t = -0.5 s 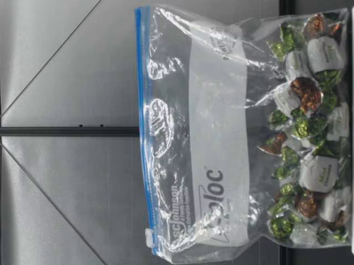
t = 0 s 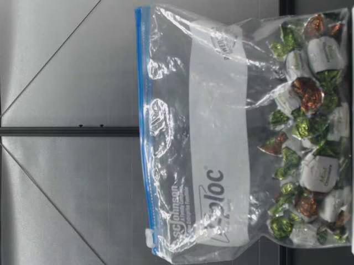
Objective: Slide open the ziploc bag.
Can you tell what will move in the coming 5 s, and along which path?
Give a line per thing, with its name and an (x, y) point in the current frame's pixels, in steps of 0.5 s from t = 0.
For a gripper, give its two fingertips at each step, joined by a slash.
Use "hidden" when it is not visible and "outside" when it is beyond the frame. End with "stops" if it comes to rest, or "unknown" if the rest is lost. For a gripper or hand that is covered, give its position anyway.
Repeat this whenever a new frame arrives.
white zipper slider: (150, 238) (150, 238) (150, 238) (148, 238) (134, 240) (134, 240) (138, 238) (141, 213) (142, 139) (145, 81) (148, 22)
left gripper: outside outside (0, 155)/(1, 154) (30, 206)/(47, 197) (67, 228)/(82, 218) (127, 250)/(138, 235) (135, 244)/(141, 232) (140, 212)/(144, 205) (143, 136)/(144, 133) (146, 76)/(144, 78) (149, 17)/(144, 23)
right gripper: outside outside (151, 257)/(165, 264) (148, 248)/(161, 259) (154, 246)/(157, 252) (152, 247)/(157, 252) (156, 248)/(159, 253) (157, 247)/(161, 253) (164, 251)/(167, 256) (169, 252)/(173, 258) (175, 254)/(179, 259)

